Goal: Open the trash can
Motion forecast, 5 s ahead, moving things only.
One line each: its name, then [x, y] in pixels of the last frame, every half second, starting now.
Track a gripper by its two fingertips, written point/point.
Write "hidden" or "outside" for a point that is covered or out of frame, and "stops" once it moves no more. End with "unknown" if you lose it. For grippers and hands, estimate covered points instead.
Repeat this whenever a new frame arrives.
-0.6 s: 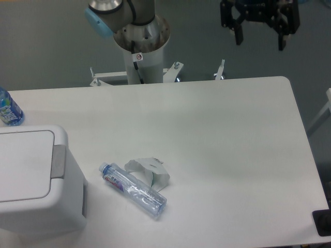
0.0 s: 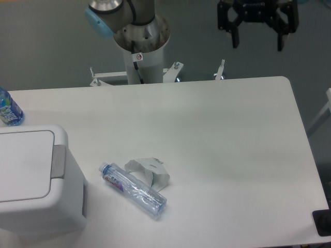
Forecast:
gripper: [274, 47]/[233, 45] [271, 55]/[227, 60] [222, 93]/[179, 100] [162, 132]/[120, 141] [127, 152]/[84, 161] [110, 155]/[68, 162] [108, 155]/[65, 162] [98, 157]/[55, 163] [96, 156]/[53, 162] [98, 157]/[55, 163] [100, 157]/[58, 164]

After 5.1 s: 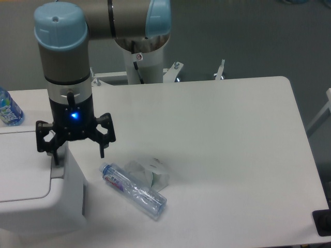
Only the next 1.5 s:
white trash can lid: [25, 165] [20, 160] [18, 158] hidden
gripper: [100, 157]/[58, 164] [101, 157]/[59, 164] [104, 158]/[62, 165] [119, 155]/[77, 164]

